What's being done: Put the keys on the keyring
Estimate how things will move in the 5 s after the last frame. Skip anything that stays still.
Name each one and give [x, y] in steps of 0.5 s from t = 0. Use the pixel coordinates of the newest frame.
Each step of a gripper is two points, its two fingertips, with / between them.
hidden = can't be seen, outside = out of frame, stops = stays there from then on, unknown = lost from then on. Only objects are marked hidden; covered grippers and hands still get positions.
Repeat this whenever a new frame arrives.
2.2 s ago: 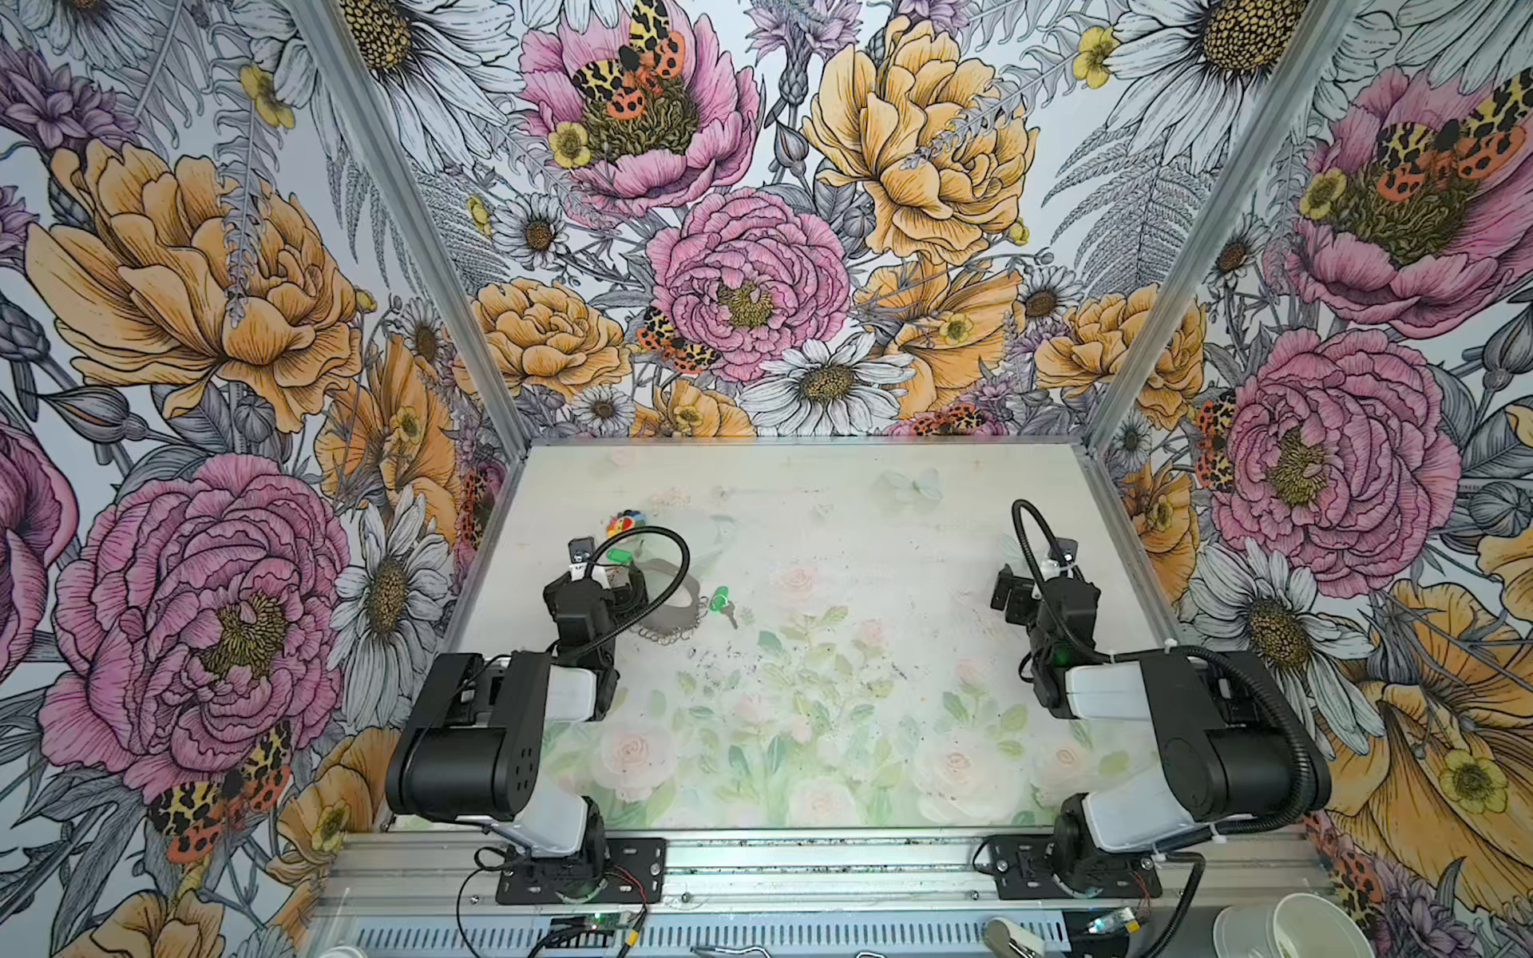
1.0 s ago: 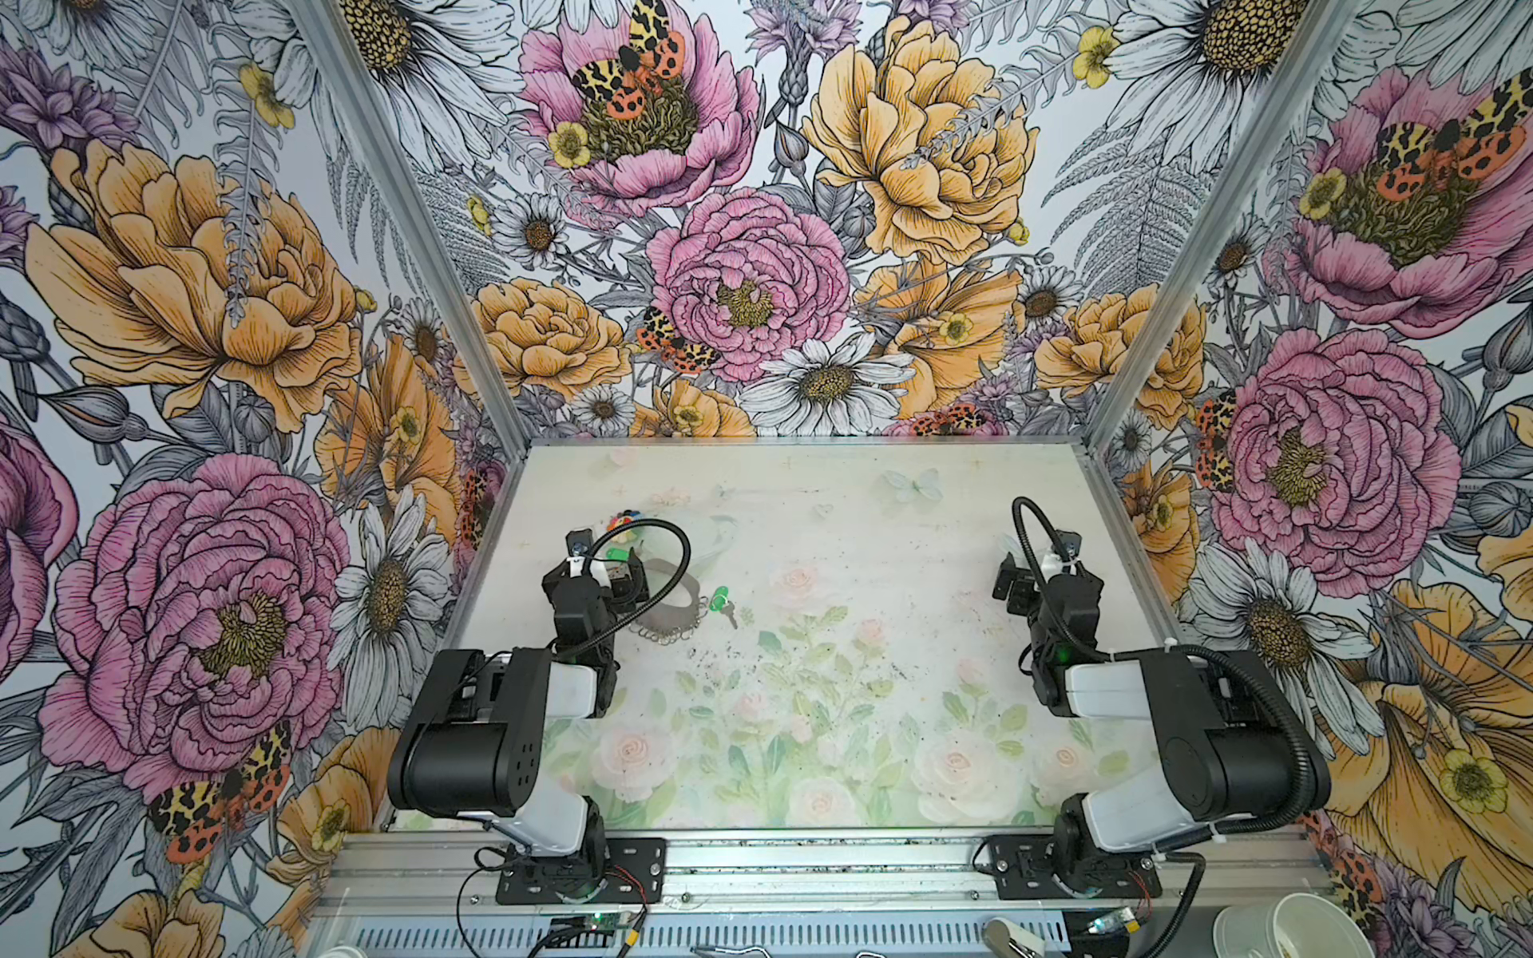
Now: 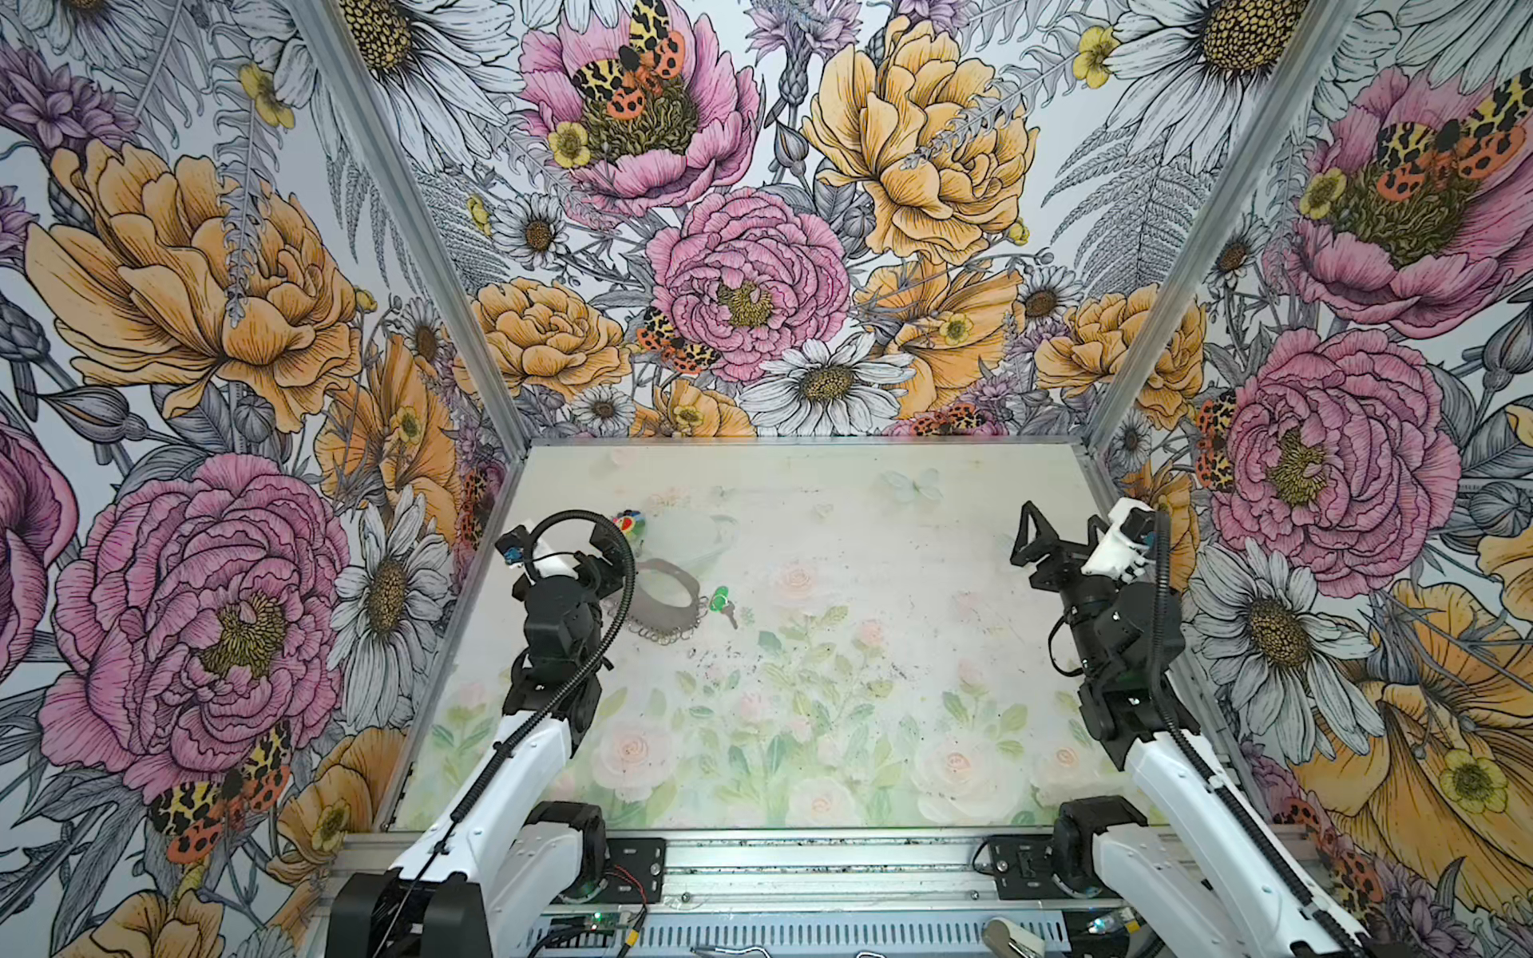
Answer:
metal ring plate with keyrings: [663, 599] [663, 599] [664, 599] [678, 601] [742, 607] [806, 630] stops
key with green tag: [721, 604] [721, 604] [721, 604] [729, 610] [776, 641] [843, 666] [850, 656] stops
key with green tag: hidden hidden hidden hidden [687, 562] [752, 577] hidden hidden [755, 577] stops
key with red tag: hidden hidden hidden hidden [687, 574] [750, 589] hidden hidden hidden hidden hidden
robot's left gripper: [549, 550]/[605, 520] [639, 546]/[690, 522] [662, 579]/[710, 555] [699, 583]/[746, 563] [764, 618]/[815, 608] [829, 637]/[884, 634] [734, 610]/[787, 596] [744, 625]/[785, 610] [750, 631]/[786, 615] [749, 613]/[784, 596] [753, 608]/[787, 592]
robot's right gripper: [1029, 505]/[1089, 519] [987, 553]/[1035, 573] [965, 573]/[1015, 594] [972, 572]/[1025, 593] [985, 564]/[1041, 586] [984, 569]/[1040, 591] [902, 578]/[950, 584] [845, 596]/[878, 596] [830, 607]/[855, 607] [818, 609]/[836, 609] [813, 608]/[826, 609]

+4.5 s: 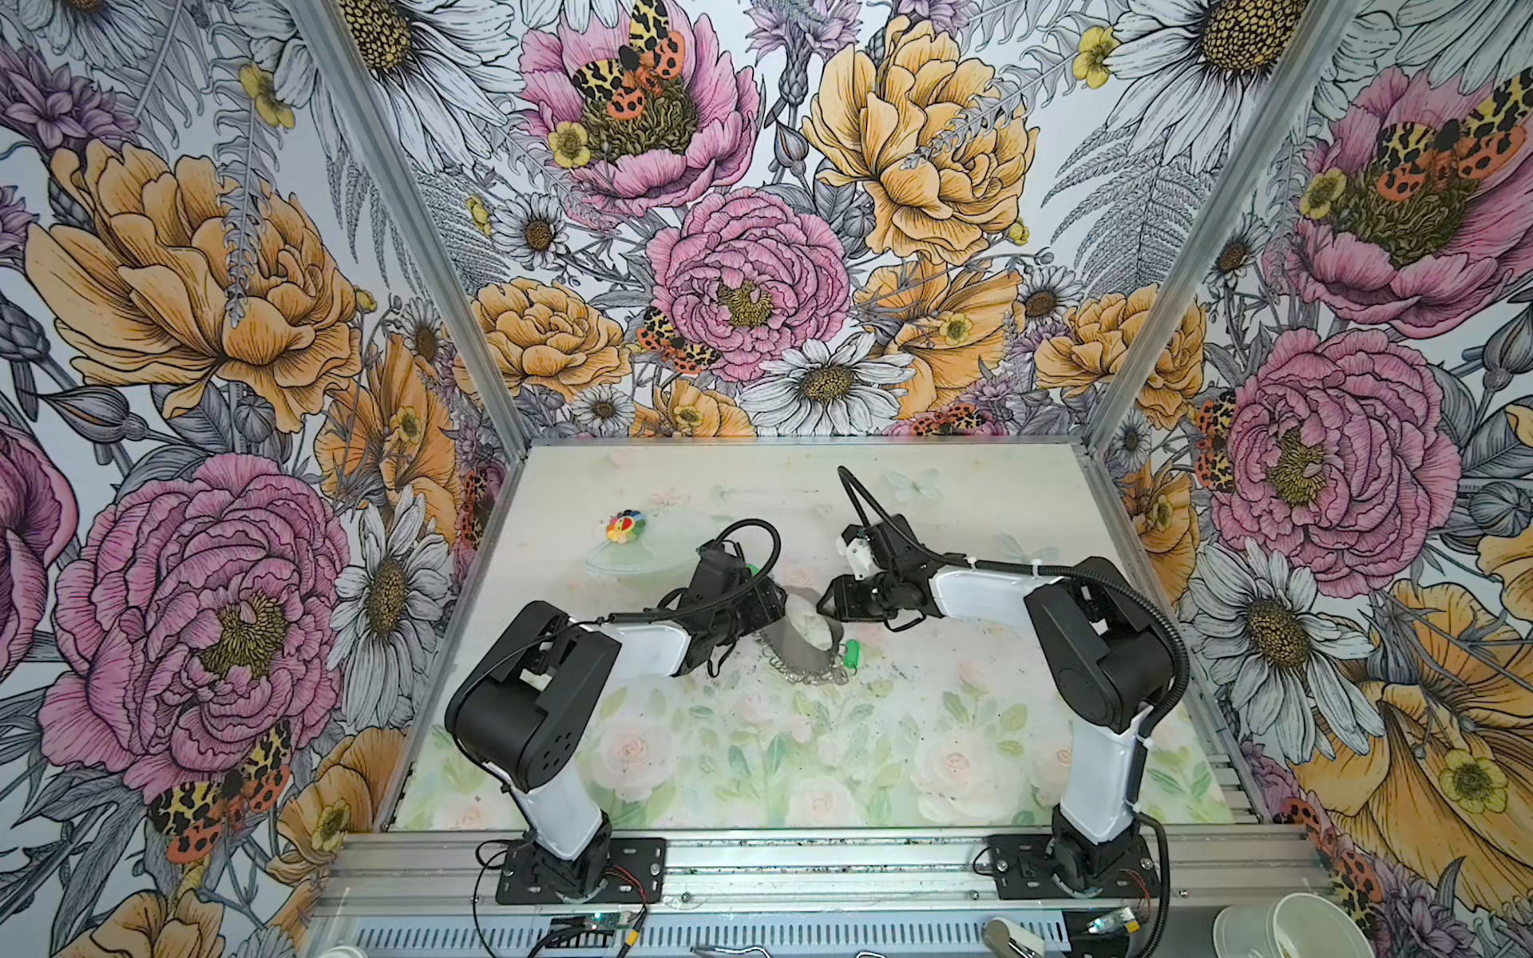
key with green tag: [755, 575] [763, 580] [771, 585] [776, 586] [781, 586] hidden hidden hidden [833, 647] hidden hidden
robot's left gripper: [749, 613]/[784, 596] [753, 608]/[787, 592] [763, 616]/[782, 606] [769, 613]/[776, 610] [770, 617]/[778, 613] [768, 611]/[769, 611] [785, 578]/[785, 578] [788, 565]/[789, 565] [810, 619]/[811, 620] stops
robot's right gripper: [818, 609]/[836, 609] [813, 608]/[826, 609] [822, 615]/[835, 616] [829, 617]/[843, 618] [830, 617]/[843, 618] [839, 605]/[856, 605] [867, 579]/[892, 575] [873, 585]/[897, 569] [863, 604]/[881, 587] [840, 638]/[853, 619] [832, 657]/[841, 641]

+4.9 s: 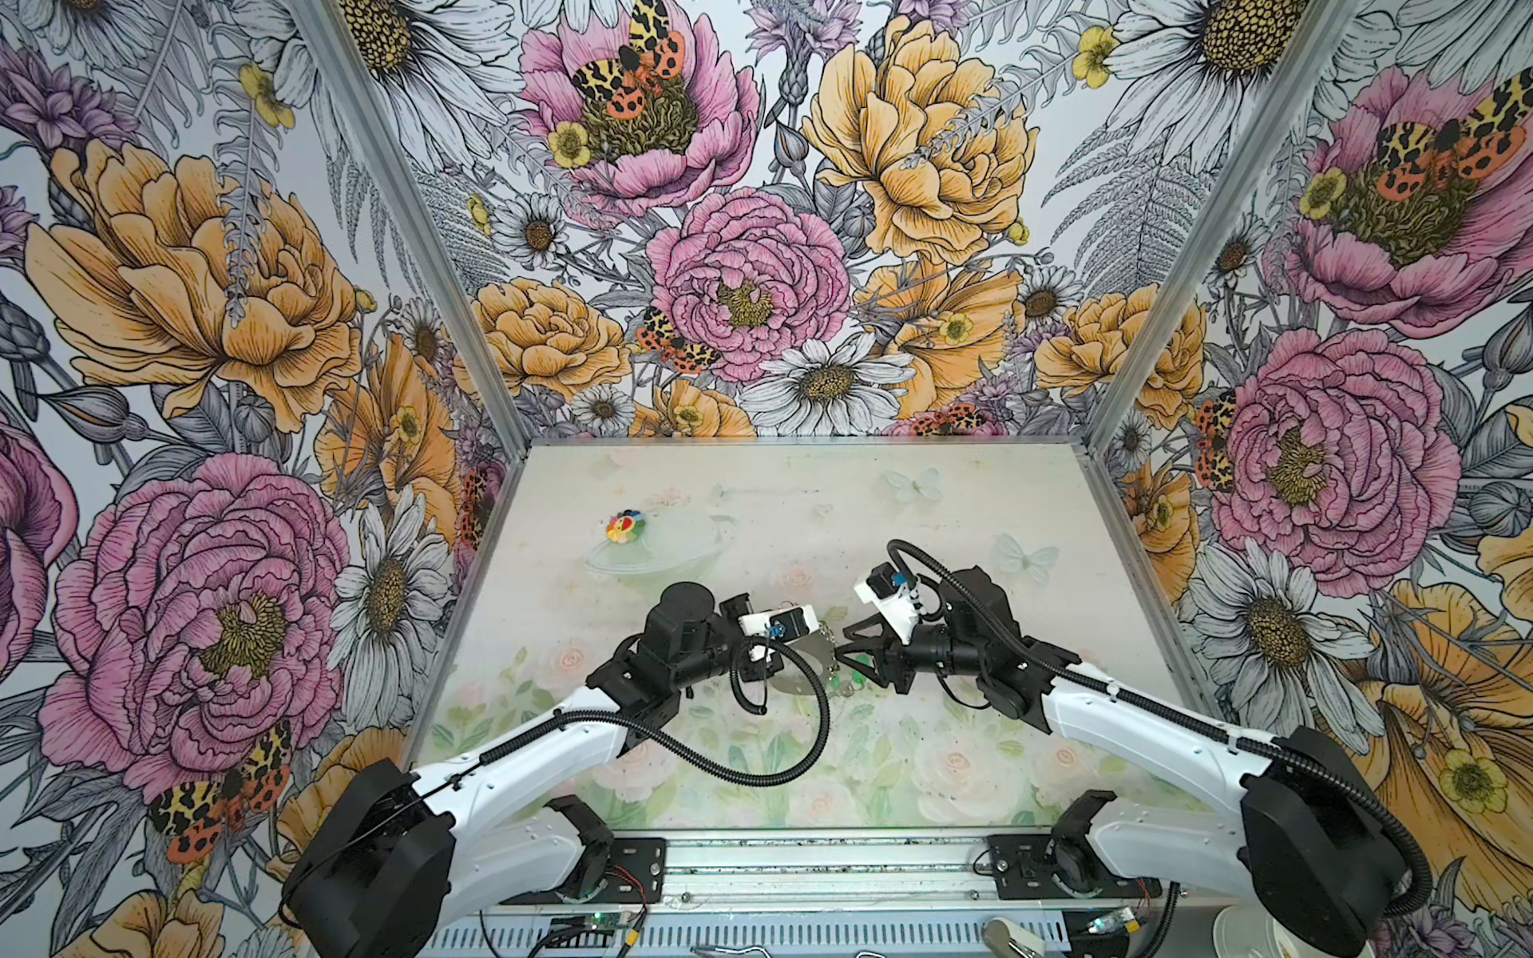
robot's left gripper: [807, 616]/[808, 616] [806, 630]/[806, 631] [810, 643]/[810, 644] [811, 652]/[811, 653] [806, 647]/[807, 648] stops
robot's right gripper: [833, 653]/[843, 635] [846, 646]/[853, 636] [838, 664]/[848, 639] [826, 678]/[832, 653] stops

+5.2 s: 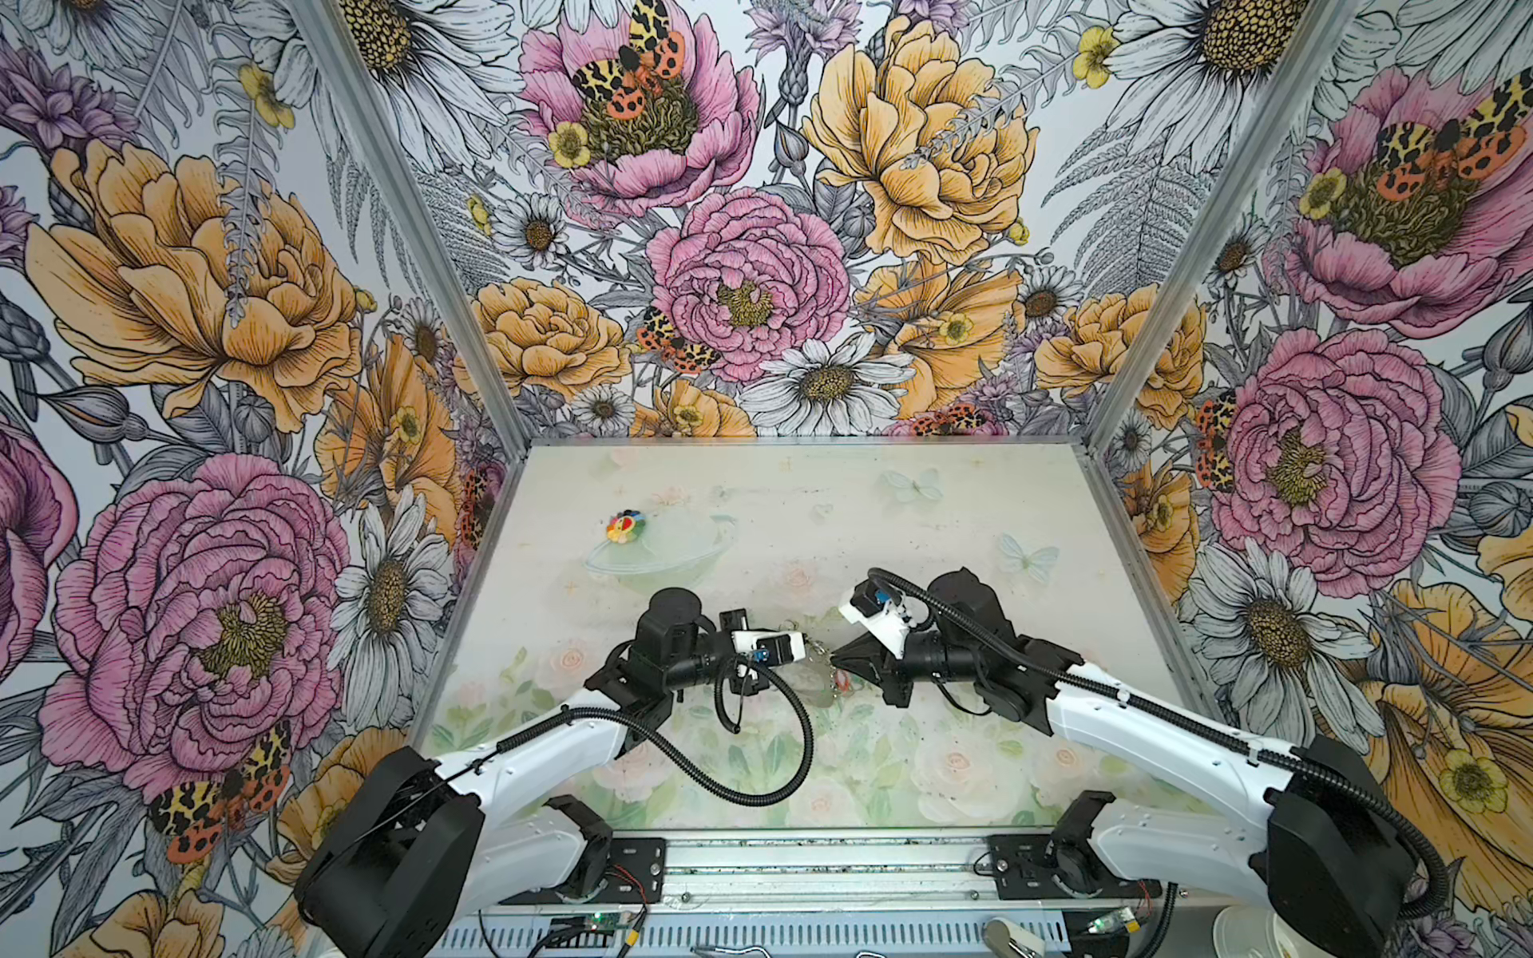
key with red tag: [841, 683] [836, 675] [831, 668] hidden hidden hidden hidden [795, 644] [805, 655] [814, 673] [820, 687]
robot's left gripper: [804, 637]/[804, 638] [803, 615]/[808, 635] [770, 589]/[791, 616] [796, 620]/[825, 650] [787, 642]/[819, 663] [790, 651]/[799, 656] [799, 657]/[799, 657] [784, 654]/[784, 654] [786, 663]/[786, 663] [792, 682]/[792, 682] [796, 687]/[796, 687]
robot's right gripper: [832, 661]/[833, 658] [836, 649]/[836, 649] [834, 631]/[835, 630] [829, 622]/[829, 621] [824, 620]/[824, 620] [825, 619]/[826, 618] [821, 620]/[821, 619] [810, 637]/[818, 623] [834, 626]/[845, 611] [844, 635]/[855, 616] [837, 656]/[844, 639]

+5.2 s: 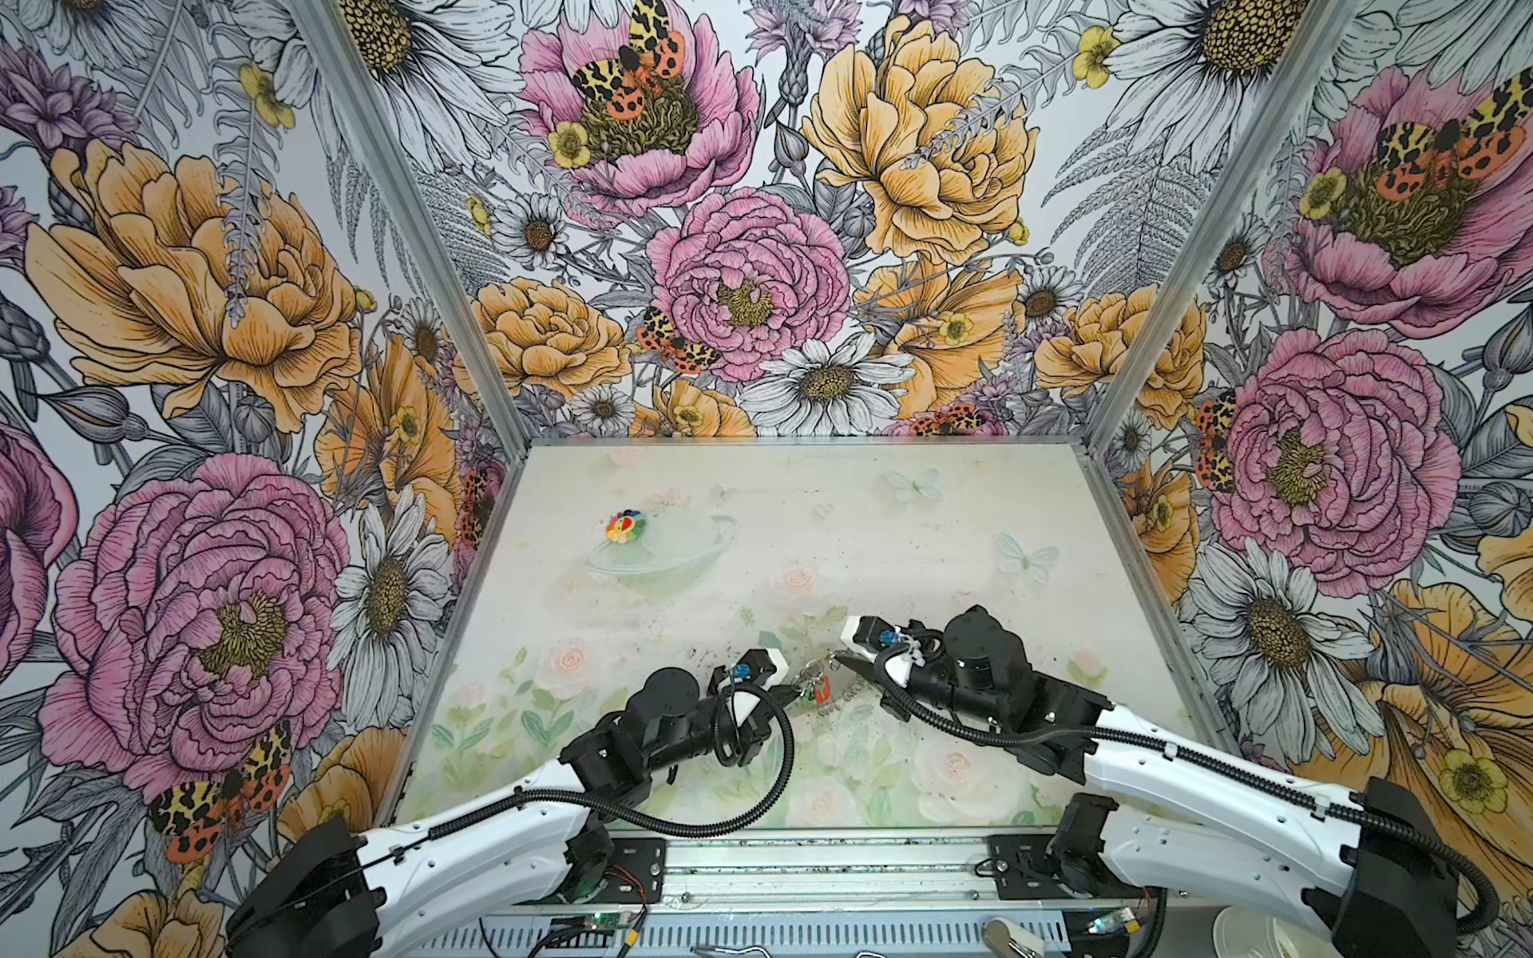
metal ring plate with keyrings: [824, 683] [819, 676] [804, 656] [803, 655] [802, 654] [802, 654] [803, 654] [811, 655] [825, 661] stops
key with red tag: [822, 692] [818, 688] [810, 669] [810, 662] [811, 660] [813, 663] [814, 663] [814, 663] hidden hidden hidden
robot's left gripper: [798, 690]/[798, 690] [797, 689]/[797, 689] [783, 662]/[783, 662] [786, 659]/[786, 660] [788, 662]/[788, 662] [789, 663]/[789, 663] [789, 664]/[789, 664] [789, 656]/[799, 668] [773, 619]/[785, 630] [786, 633]/[790, 637] [796, 637]/[796, 638]
robot's right gripper: [836, 657]/[842, 643] [841, 647]/[851, 630] [825, 611]/[837, 606] [818, 616]/[829, 617] [817, 621]/[826, 623] [817, 621]/[823, 623] [818, 621]/[819, 621] [825, 616]/[826, 616] [832, 605]/[832, 605] [815, 616]/[815, 616] [806, 622]/[806, 622]

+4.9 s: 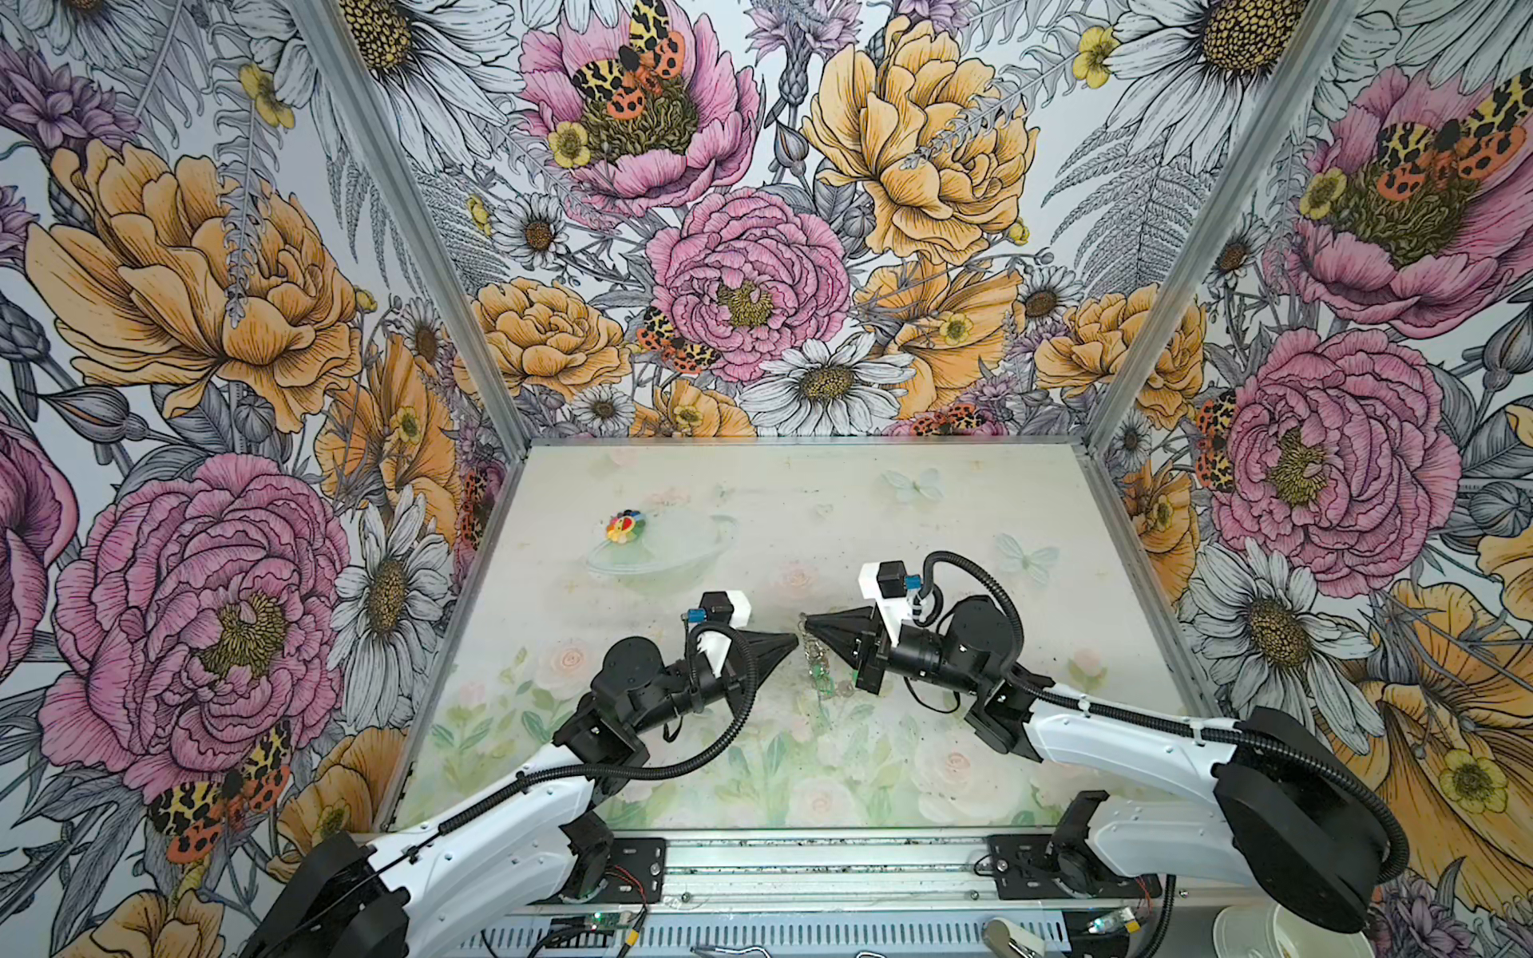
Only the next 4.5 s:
metal ring plate with keyrings: [817, 666] [815, 677] [802, 688] [798, 688] [807, 692] [808, 700] [814, 702] [816, 702] [805, 711] [807, 711]
key with green tag: [817, 671] [815, 678] [814, 688] [806, 686] [811, 692] [819, 702] [820, 707] [826, 707] [814, 714] [811, 714]
robot's right gripper: [807, 621]/[808, 621] [801, 630]/[801, 629] [802, 632]/[802, 631] [802, 632]/[802, 631] [806, 638]/[806, 637] [808, 649]/[808, 648] [809, 655]/[810, 655] stops

